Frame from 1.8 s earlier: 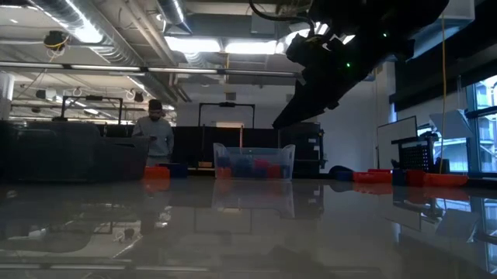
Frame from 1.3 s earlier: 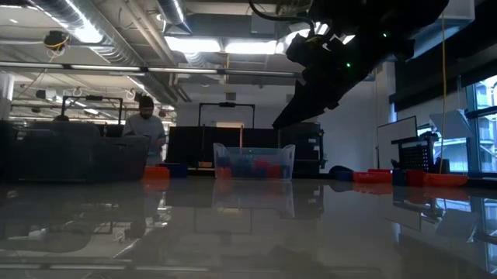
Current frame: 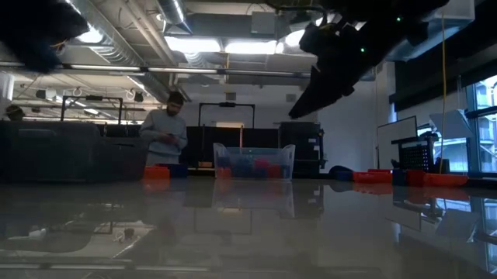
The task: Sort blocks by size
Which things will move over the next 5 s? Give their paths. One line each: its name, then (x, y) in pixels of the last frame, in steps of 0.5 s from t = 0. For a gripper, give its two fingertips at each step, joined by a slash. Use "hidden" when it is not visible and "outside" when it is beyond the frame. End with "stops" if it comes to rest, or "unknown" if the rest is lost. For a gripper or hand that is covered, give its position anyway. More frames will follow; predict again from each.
robot's left gripper: (54, 72)/(31, 64) (201, 87)/(202, 87) (238, 126)/(242, 128) (239, 120)/(247, 122) (223, 67)/(222, 65) outside (76, 45)/(25, 15) outside outside outside outside
robot's right gripper: (292, 115)/(294, 116) (291, 115)/(298, 115) (289, 122)/(296, 121) (289, 127)/(296, 126) (289, 128)/(295, 127) (290, 129)/(295, 129) (292, 140)/(297, 138) (292, 145)/(296, 143) stops

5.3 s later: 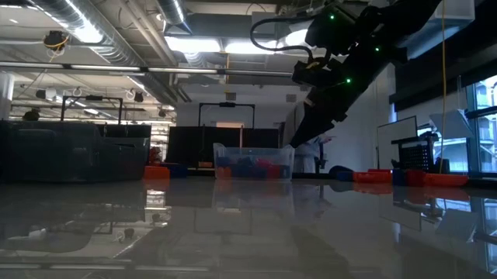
robot's left gripper: outside (49, 46)/(35, 35) (204, 65)/(207, 63) (232, 116)/(238, 116) (232, 122)/(243, 123) (212, 100)/(220, 100) (178, 104)/(182, 102) (174, 111)/(177, 109) stops
robot's right gripper: (293, 145)/(296, 144) (292, 144)/(295, 143) (289, 141)/(293, 141) (282, 135)/(287, 135) (281, 132)/(288, 131) (277, 127)/(283, 126) (328, 122)/(336, 120) (392, 142)/(405, 139) (410, 167)/(431, 161) (411, 185)/(428, 182) (411, 185)/(425, 182)

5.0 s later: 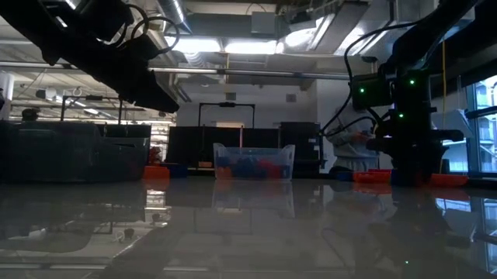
red block: (415, 177) (414, 177) (414, 177) (417, 158) (423, 123) hidden hidden hidden hidden hidden hidden
robot's right gripper: (411, 185)/(425, 182) (407, 177)/(423, 174) (408, 178)/(423, 175) (425, 176)/(431, 174) (425, 120)/(431, 121) outside outside outside outside outside outside

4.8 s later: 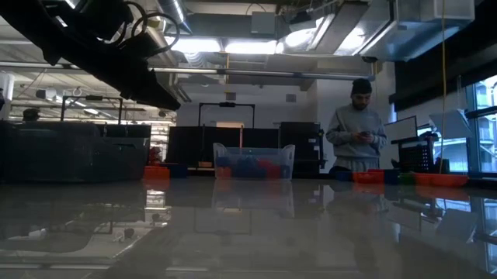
orange block: (433, 180) (433, 180) (433, 180) (433, 180) (433, 180) (433, 180) (429, 179) (420, 179) (412, 180) (405, 181) (405, 181)
blue block: (391, 177) (391, 177) (391, 177) (391, 177) (391, 177) (391, 177) (384, 178) (379, 178) stops
robot's right gripper: outside outside outside (454, 64)/(475, 72) (421, 97)/(443, 94) (406, 156)/(434, 153) (405, 178)/(432, 172) (403, 184)/(427, 178) (387, 176)/(406, 176) (407, 153)/(399, 147) (415, 181)/(397, 172)

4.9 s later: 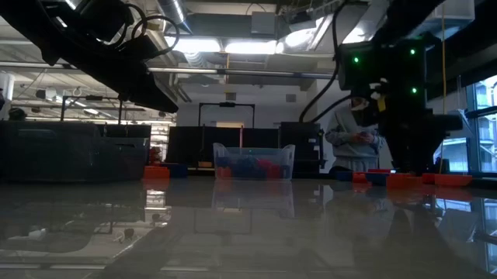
orange block: (405, 181) (407, 182) (415, 152) hidden hidden hidden hidden hidden hidden hidden hidden
robot's right gripper: (418, 174)/(400, 166) (413, 190)/(403, 185) (416, 154)/(413, 154) outside outside outside outside (431, 23)/(444, 53) (362, 89)/(381, 92) (341, 137)/(362, 137) (338, 171)/(359, 170)

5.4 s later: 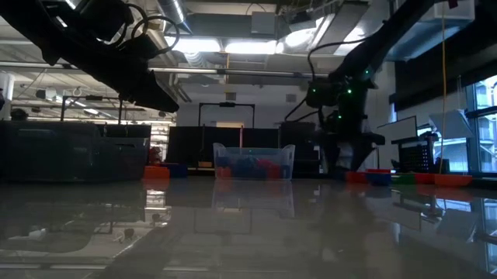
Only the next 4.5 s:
orange block: (361, 177) (334, 177) (326, 177) (324, 175) (325, 176) (333, 177) (338, 178) (338, 178) (350, 162) (405, 80)
blue block: (378, 178) (391, 179) stops
robot's right gripper: (331, 175)/(352, 174) (306, 166)/(326, 172) (328, 148)/(327, 147) (331, 179)/(326, 175) (322, 178)/(320, 177) (338, 142)/(338, 142) (337, 133)/(337, 134) (337, 179)/(328, 173) (351, 178)/(346, 176) (400, 82)/(399, 90)

